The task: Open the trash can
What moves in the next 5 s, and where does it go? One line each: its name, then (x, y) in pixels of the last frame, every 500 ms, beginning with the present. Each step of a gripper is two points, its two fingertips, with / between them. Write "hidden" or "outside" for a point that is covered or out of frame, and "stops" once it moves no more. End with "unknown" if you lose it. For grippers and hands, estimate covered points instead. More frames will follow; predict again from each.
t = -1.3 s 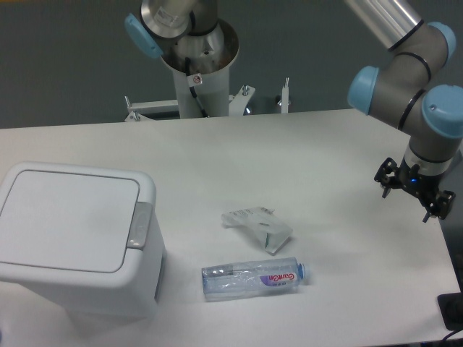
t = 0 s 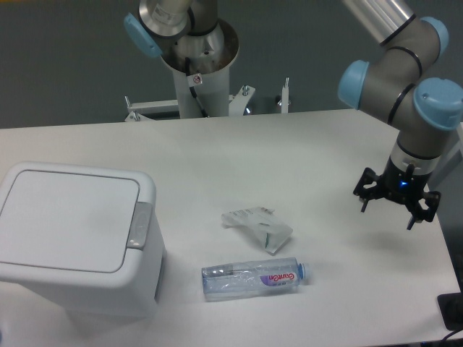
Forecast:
gripper: (408, 225)/(365, 210) (387, 239)/(342, 229) (353, 243)/(306, 236) (335, 246)/(287, 238) (306, 249)/(257, 241) (263, 241)/(211, 230) (220, 242)/(165, 227) (205, 245)/(152, 229) (198, 245)/(146, 230) stops

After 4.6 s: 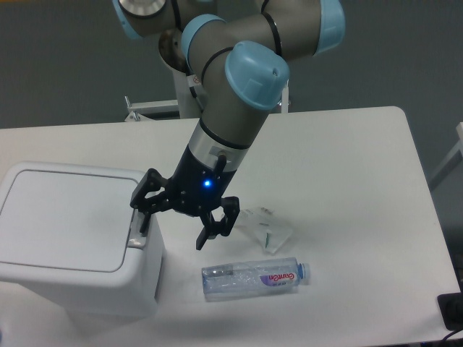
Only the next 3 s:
gripper: (198, 245)/(145, 229) (198, 245)/(145, 230) (201, 245)/(148, 230) (231, 249)/(175, 234) (351, 244)/(302, 236) (401, 233)/(354, 219) (401, 220)/(358, 204)

